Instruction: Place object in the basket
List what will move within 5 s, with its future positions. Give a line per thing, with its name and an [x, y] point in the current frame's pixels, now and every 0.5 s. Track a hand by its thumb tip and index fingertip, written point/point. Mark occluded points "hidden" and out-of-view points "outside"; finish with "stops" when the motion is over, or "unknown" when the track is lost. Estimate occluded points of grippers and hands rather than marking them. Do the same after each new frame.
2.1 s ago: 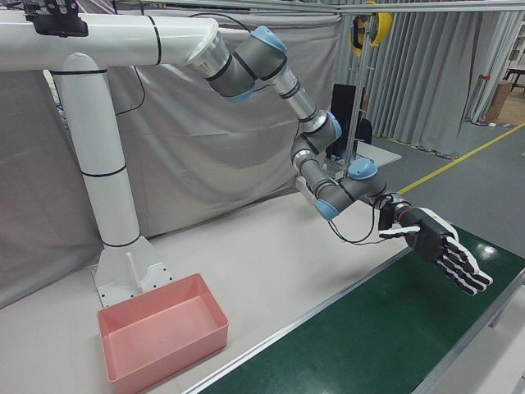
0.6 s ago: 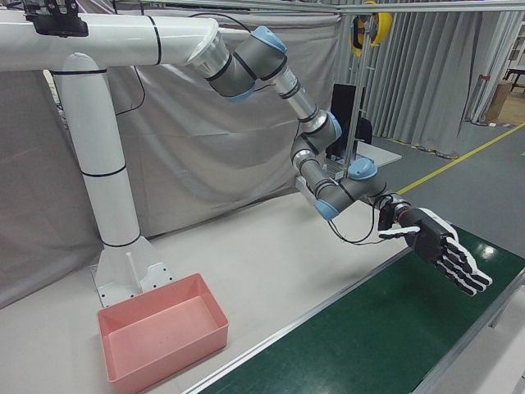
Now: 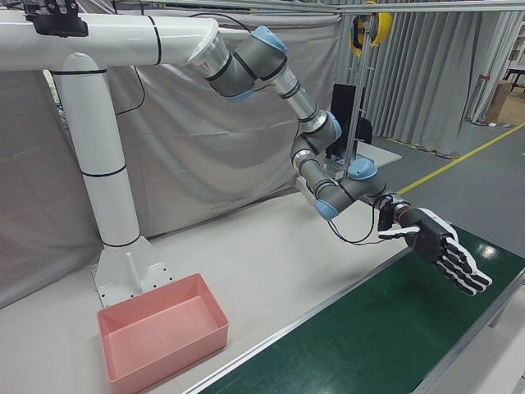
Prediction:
five-fingered robot hand: [380, 236]/[472, 273] [380, 238]/[472, 273] [380, 238]/[472, 273] [380, 239]/[472, 273] [380, 239]/[472, 273] [380, 239]/[474, 272] [380, 241]/[482, 272] [380, 242]/[489, 271] [379, 242]/[487, 272] stops

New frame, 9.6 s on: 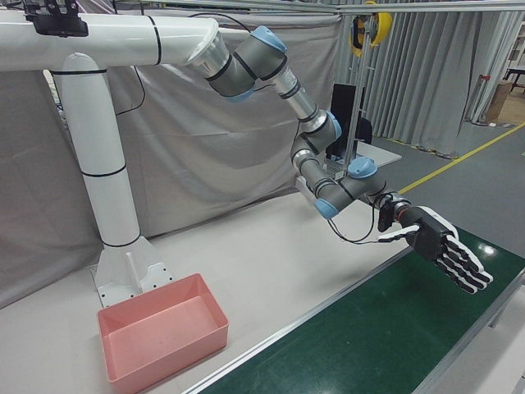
five-fingered robot hand: [379, 240]/[480, 271] [379, 240]/[479, 271] [379, 240]/[479, 271] [379, 240]/[478, 271] [378, 240]/[477, 272] [378, 240]/[477, 272] [378, 240]/[477, 272] [375, 242]/[475, 274] [360, 251]/[463, 286] [339, 263]/[443, 305] [309, 279]/[411, 332]

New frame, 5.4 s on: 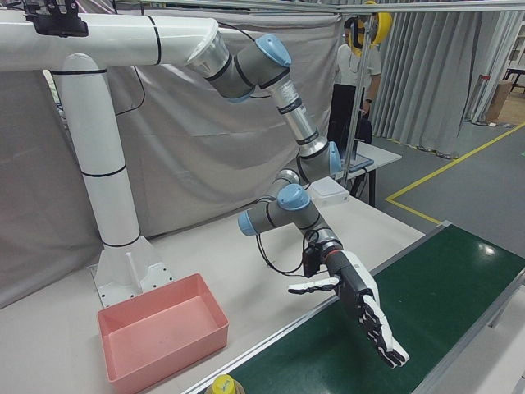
drink bottle with yellow cap: [225, 389] [236, 387] [247, 385] [257, 382] [267, 378] [277, 375] [279, 368] [277, 359] [258, 343] [239, 327] [215, 312]
five-fingered robot hand: [289, 290]/[389, 351] [276, 305]/[372, 365] [264, 320]/[355, 380] [255, 330]/[344, 387] [249, 337]/[338, 390] [243, 343]/[331, 392] [238, 339]/[301, 382] [231, 333]/[269, 370] [217, 326]/[245, 349] [202, 318]/[222, 328] [185, 299]/[195, 312]

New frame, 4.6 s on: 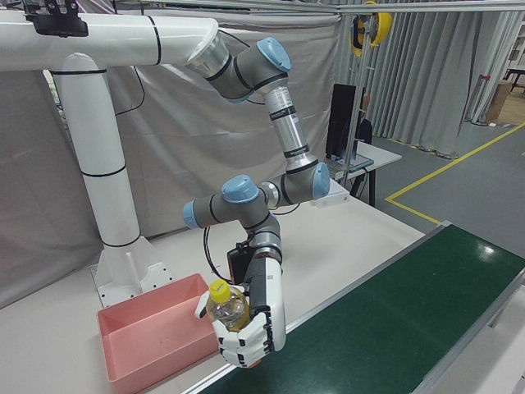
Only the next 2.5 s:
drink bottle with yellow cap: [234, 323] [209, 308] [185, 294] [161, 282] [143, 302] [124, 321]
five-fingered robot hand: [199, 316]/[216, 323] [180, 293]/[188, 309] [161, 270]/[160, 294] [144, 249]/[133, 281] [142, 247]/[129, 295] [140, 245]/[124, 309]

